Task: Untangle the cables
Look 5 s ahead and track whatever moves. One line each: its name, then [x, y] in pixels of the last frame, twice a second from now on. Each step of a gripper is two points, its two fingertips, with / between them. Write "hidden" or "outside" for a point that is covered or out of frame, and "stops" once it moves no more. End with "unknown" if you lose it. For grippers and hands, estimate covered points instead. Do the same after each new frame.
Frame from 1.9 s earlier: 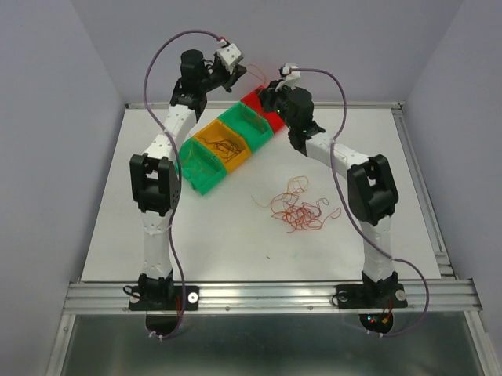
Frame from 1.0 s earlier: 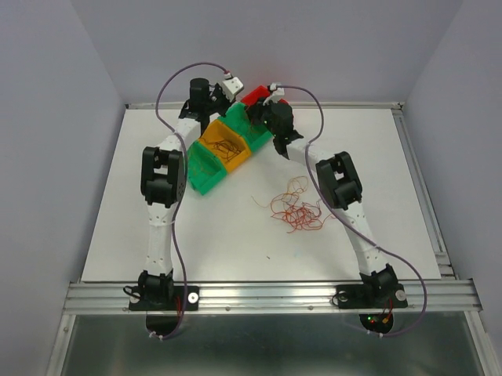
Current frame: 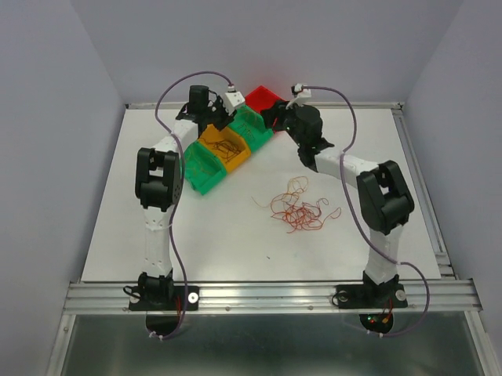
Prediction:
thin red cable: [304, 211] [304, 211] [304, 211] [304, 211] [303, 203] [301, 163] [291, 138] [291, 116] [286, 94] [272, 77] [265, 67]
thin red cable: [293, 211] [293, 211] [293, 211] [293, 211] [293, 210] [292, 205] [285, 199] [280, 200] stops
thin yellow-orange cable: [289, 193] [289, 193] [289, 193] [289, 193] [289, 193] [293, 197] [291, 193] [285, 192] [280, 193] [276, 192] [274, 192]
tangled red cable: [304, 216] [304, 216] [304, 216] [304, 216] [303, 216] [303, 215] [297, 211] [291, 208] [288, 208] stops
thin red-orange cable: [293, 215] [293, 215] [293, 215] [293, 215] [293, 214] [293, 213] [287, 208] [281, 206] [279, 207] stops
robot's left gripper: [231, 115]/[234, 120] [229, 97]/[240, 114] [276, 141]/[282, 164] [268, 154]/[276, 176] [268, 154]/[275, 175] [268, 157]/[275, 178] [270, 152]/[278, 177] [287, 159]/[292, 178] [296, 182]/[297, 187] [251, 126]/[261, 141] [209, 115]/[223, 125]
robot's right gripper: [262, 111]/[273, 110] [295, 165]/[313, 165] [316, 191]/[336, 196] [319, 200]/[332, 203] [321, 200]/[321, 200] [315, 146]/[315, 146] [304, 104]/[304, 104] [303, 95]/[303, 95] [336, 44]/[336, 44] [324, 49]/[324, 49] [278, 67]/[278, 67]

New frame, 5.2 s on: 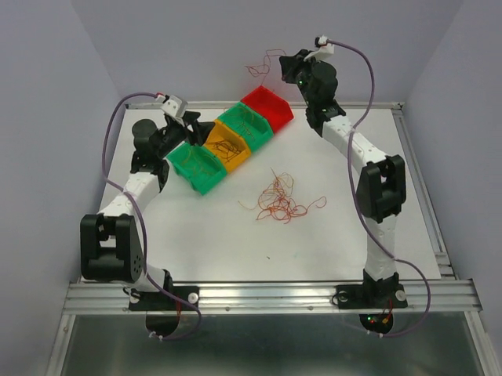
thin red cable: [265, 64] [282, 82] [274, 96] [269, 101] [268, 104] stops
thin red cable: [276, 200] [276, 200] [276, 200] [276, 200] [276, 200] [276, 200] [277, 198] [281, 198] [287, 204] [295, 200] [308, 192]
thin yellow-orange cable: [274, 192] [274, 192] [274, 192] [274, 192] [274, 192] [274, 192] [274, 193] [277, 200] [284, 211] [293, 214] [310, 211]
tangled red cable: [285, 208] [285, 208] [285, 208] [285, 208] [285, 208] [285, 208] [286, 206] [289, 202] [296, 205] [306, 198] [319, 186]
thin red-orange cable: [276, 207] [276, 207] [276, 207] [276, 207] [276, 207] [276, 207] [278, 205] [284, 201] [292, 205] [301, 199] [314, 189]
robot's left gripper: [201, 113]/[215, 122] [200, 113]/[214, 122] [200, 112]/[214, 121] [200, 112]/[214, 121] [203, 114]/[217, 124] [221, 123]/[233, 136] [232, 129]/[243, 144] [268, 154]/[273, 172] [280, 177]/[281, 193] [282, 188]/[282, 188] [279, 181]/[278, 198]
robot's right gripper: [283, 56]/[283, 56] [293, 78]/[293, 78] [281, 92]/[281, 92] [270, 95]/[279, 96] [279, 102]/[291, 104] [287, 200]/[303, 198] [291, 209]/[299, 208] [302, 189]/[302, 189] [302, 195]/[302, 195] [319, 185]/[319, 185] [328, 176]/[328, 176]

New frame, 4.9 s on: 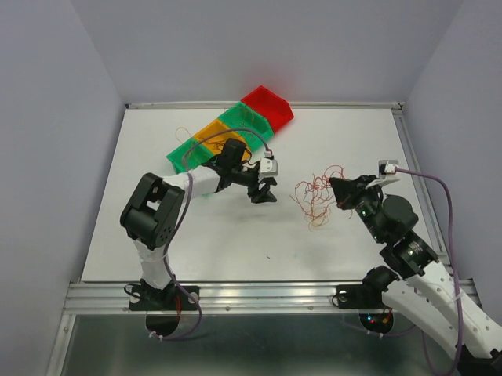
thin red cable: [311, 195] [299, 179] [295, 169] [289, 164] [276, 152] [261, 144] [264, 131] [267, 119] [268, 111] stops
thin yellow-orange cable: [316, 214] [293, 204] [293, 202] [294, 200] [317, 206] [322, 228] [318, 220] [314, 213] stops
tangled red cable: [321, 190] [314, 173] [311, 162] [322, 160] [352, 161] [345, 167] [338, 170] [330, 173] [326, 175] stops
thin red-orange cable: [316, 192] [309, 177] [306, 167] [314, 164] [338, 165] [331, 176] [325, 177] [319, 179] stops
robot's left gripper: [278, 185]/[278, 200] [283, 176]/[283, 194] [284, 164]/[287, 183] [284, 167]/[284, 167] [256, 148]/[256, 148] [258, 141]/[258, 141] [264, 110]/[264, 110] [261, 94]/[261, 94] [259, 105]/[259, 105] [256, 92]/[256, 92] [254, 88]/[256, 94]
robot's right gripper: [331, 177]/[331, 177] [328, 157]/[328, 157] [317, 151]/[317, 151] [324, 147]/[324, 147] [414, 161]/[414, 161] [367, 155]/[367, 155] [354, 159]/[354, 159] [341, 161]/[341, 161] [343, 165]/[343, 165] stops

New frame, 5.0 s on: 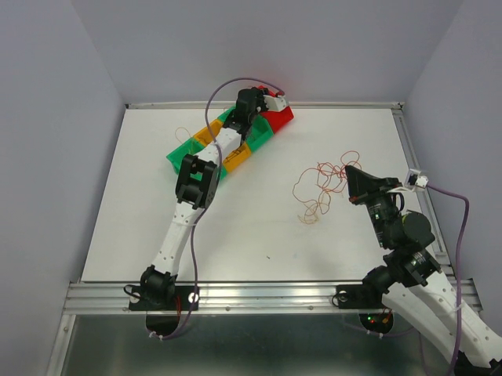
thin yellow-orange cable: [311, 212] [309, 213] [309, 215] [304, 217] [302, 209] [303, 196] [298, 195] [293, 204] [265, 222] [230, 199] [209, 166]
tangled red cable: [329, 178] [327, 178] [326, 179] [314, 183] [312, 174] [310, 155] [313, 146] [321, 143] [333, 139] [332, 142] [326, 152]
thin red-orange cable: [318, 183] [316, 183] [317, 183] [306, 188] [304, 179] [302, 160] [305, 153] [311, 152] [321, 149] [322, 148] [317, 158]
robot's left gripper: [254, 89]/[256, 94] [251, 91]/[255, 101] [249, 90]/[253, 103] [239, 100]/[251, 121] [262, 179]/[266, 201] [284, 187]/[289, 208] [294, 168]/[301, 182] [294, 192]/[294, 192] [254, 222]/[254, 222] [227, 189]/[227, 189] [200, 150]/[200, 150]
robot's right gripper: [345, 165]/[345, 165] [340, 167]/[340, 167] [341, 167]/[341, 167] [329, 169]/[329, 169] [327, 160]/[327, 160] [327, 140]/[327, 140] [327, 135]/[327, 135] [343, 125]/[343, 125] [356, 121]/[356, 121] [350, 126]/[350, 126] [340, 140]/[340, 140]

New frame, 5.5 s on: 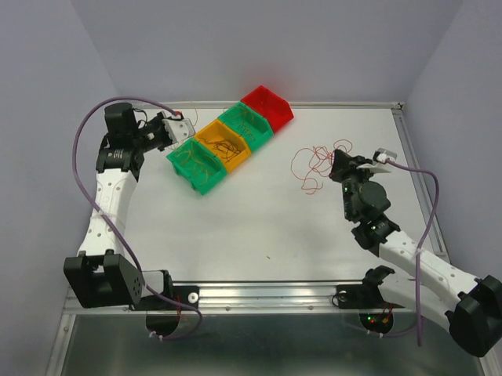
thin yellow-orange cable: [189, 132] [192, 139] [198, 161] [198, 163] [198, 164] [198, 164] [197, 163] [195, 161] [193, 160] stops
tangled red cable: [320, 163] [315, 170] [315, 172] [299, 189] [293, 196] stops
thin red-orange cable: [311, 168] [307, 175] [307, 177] [292, 192] [286, 198] stops
robot's left gripper: [183, 124]/[183, 124] [189, 135]/[189, 135] [199, 155]/[199, 155] [193, 166]/[193, 166] [191, 164]/[191, 164] [189, 163]/[189, 163] [190, 162]/[190, 162] [192, 158]/[192, 162] [188, 146]/[189, 157] [173, 145]/[177, 153] [179, 152]/[182, 158]
robot's right gripper: [338, 149]/[338, 149] [334, 158]/[334, 158] [333, 160]/[333, 160] [286, 175]/[300, 174] [250, 161]/[260, 158] [217, 153]/[225, 149] [207, 152]/[213, 149] [209, 151]/[209, 151] [210, 159]/[210, 159] [200, 168]/[200, 168] [198, 169]/[200, 168]

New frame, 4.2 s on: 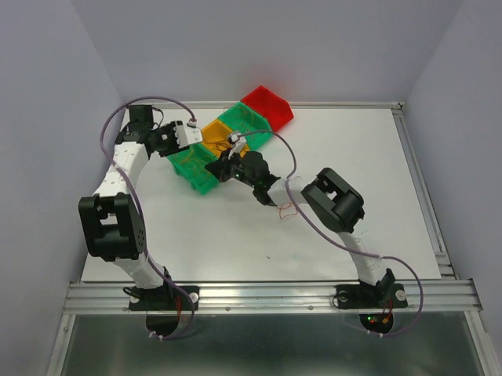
tangled red cable: [293, 196] [293, 196] [293, 196] [293, 196] [293, 196] [293, 196] [292, 196] [291, 194] [290, 191] [292, 184] [299, 168]
thin red-orange cable: [286, 198] [286, 198] [286, 198] [286, 198] [286, 198] [286, 198] [286, 198] [286, 196] [284, 193] [276, 185] [242, 160]
robot's left gripper: [177, 137]/[180, 147] [176, 149]/[179, 155] [178, 144]/[181, 150] [177, 135]/[184, 145] [256, 160]/[259, 175] [276, 170]/[281, 182] [271, 170]/[277, 182] [264, 166]/[270, 177] [269, 177]/[274, 187] [277, 180]/[277, 180] [227, 124]/[227, 124]
robot's right gripper: [206, 165]/[206, 165] [199, 170]/[199, 170] [198, 169]/[202, 167] [215, 171]/[228, 164] [283, 190]/[303, 188] [305, 198]/[318, 198] [297, 189]/[309, 188] [301, 191]/[303, 191] [300, 184]/[300, 184] [300, 183]/[300, 183] [329, 181]/[329, 181]

